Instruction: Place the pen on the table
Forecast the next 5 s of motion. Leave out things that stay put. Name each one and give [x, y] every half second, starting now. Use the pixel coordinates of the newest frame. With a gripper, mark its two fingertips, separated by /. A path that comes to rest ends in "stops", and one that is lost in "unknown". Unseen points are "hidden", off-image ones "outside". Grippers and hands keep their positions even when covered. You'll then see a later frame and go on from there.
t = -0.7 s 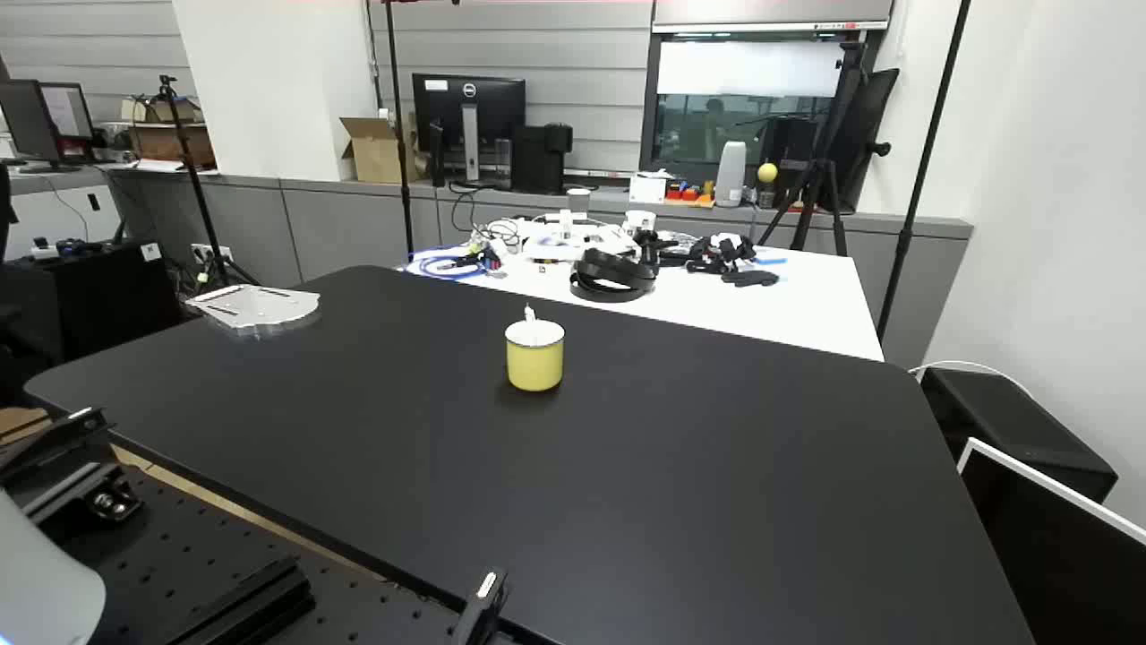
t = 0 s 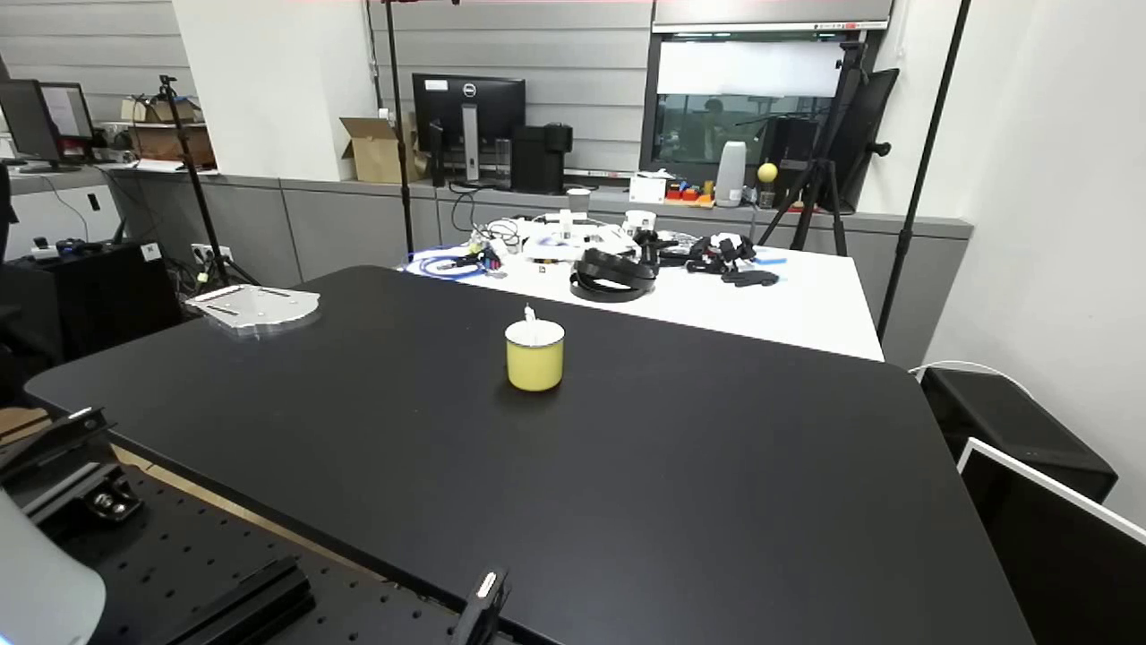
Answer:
gripper: outside [338, 4]/[262, 3] [424, 40]/[353, 37] [506, 77]/[441, 77] [559, 112]/[501, 123] [561, 158]/[507, 166] [556, 198]/[504, 203] [547, 225]/[496, 228] [547, 248]/[496, 250] [552, 268]/[501, 268] [552, 269]/[500, 269]

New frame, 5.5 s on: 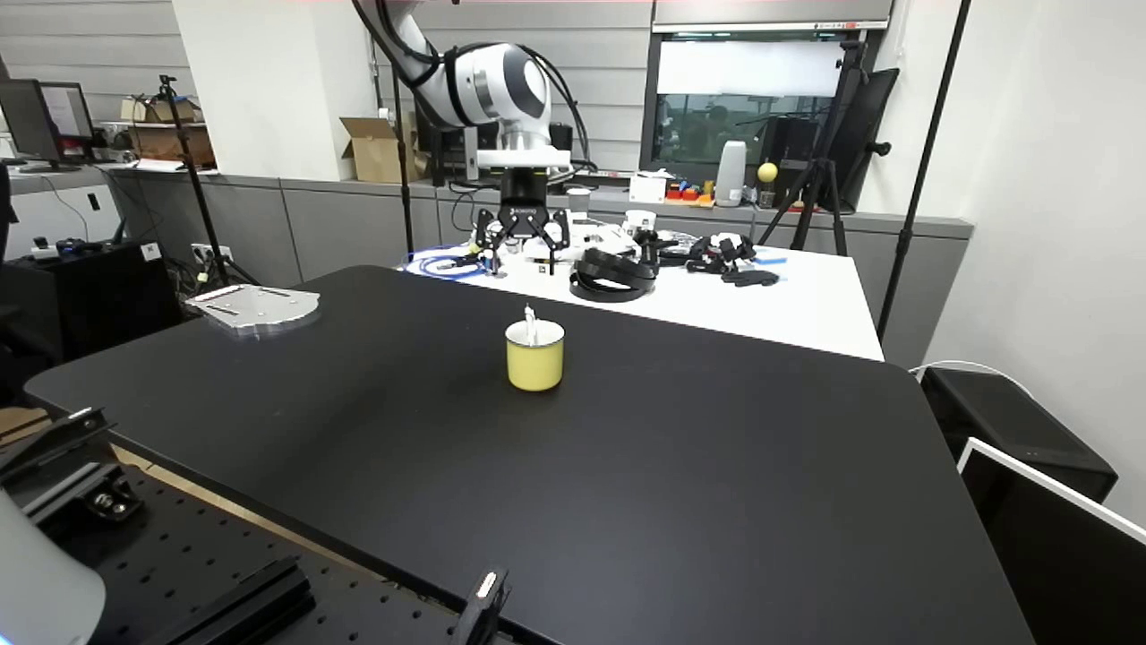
white pen with black grip: [534, 344] [534, 344] [534, 344] [534, 344] [534, 345] [536, 322] [519, 290] [484, 265] [435, 304] [425, 351] [433, 378]
gripper: [550, 274]/[498, 274] [550, 293]/[498, 293] [542, 306]/[504, 307] [533, 308]/[522, 308] [530, 308]/[527, 308] [536, 289]/[533, 289] [534, 242]/[530, 242] [490, 233]/[487, 233] [437, 277]/[434, 277] [429, 320]/[425, 319] [455, 305]/[426, 301]

